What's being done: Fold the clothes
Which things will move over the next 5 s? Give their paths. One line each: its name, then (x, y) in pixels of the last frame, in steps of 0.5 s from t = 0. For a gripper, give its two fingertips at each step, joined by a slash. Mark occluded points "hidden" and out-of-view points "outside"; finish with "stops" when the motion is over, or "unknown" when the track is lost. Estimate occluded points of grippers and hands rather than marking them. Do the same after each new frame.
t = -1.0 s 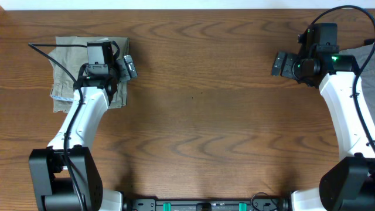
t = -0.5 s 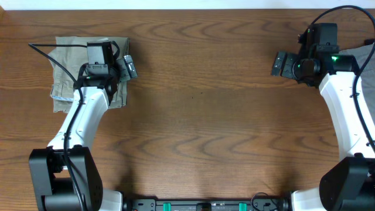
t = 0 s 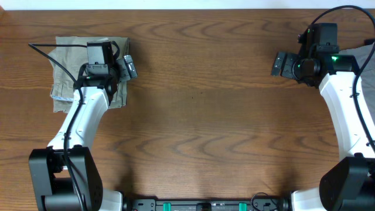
robot's left gripper: (102, 71)/(129, 64) (102, 71)/(129, 64) (102, 71)/(129, 64) (102, 71)/(129, 64) (102, 71)/(129, 64) (102, 71)/(129, 64) (102, 71)/(129, 64) (102, 71)/(129, 64) (102, 71)/(129, 64) (102, 72)/(129, 65) (83, 76)/(115, 67)
robot's right gripper: (274, 65)/(303, 73) (277, 59)/(306, 66) (274, 20)/(309, 24) (298, 59)/(339, 60) (294, 104)/(326, 108) (287, 110)/(315, 114) (275, 116)/(306, 117) stops

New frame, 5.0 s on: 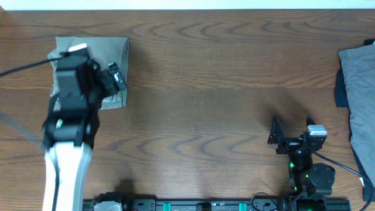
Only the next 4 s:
robot's left gripper: (83, 76)/(115, 67) (81, 120)/(115, 111) (93, 122)/(122, 115) (95, 124)/(122, 116) (94, 121)/(126, 118) stops

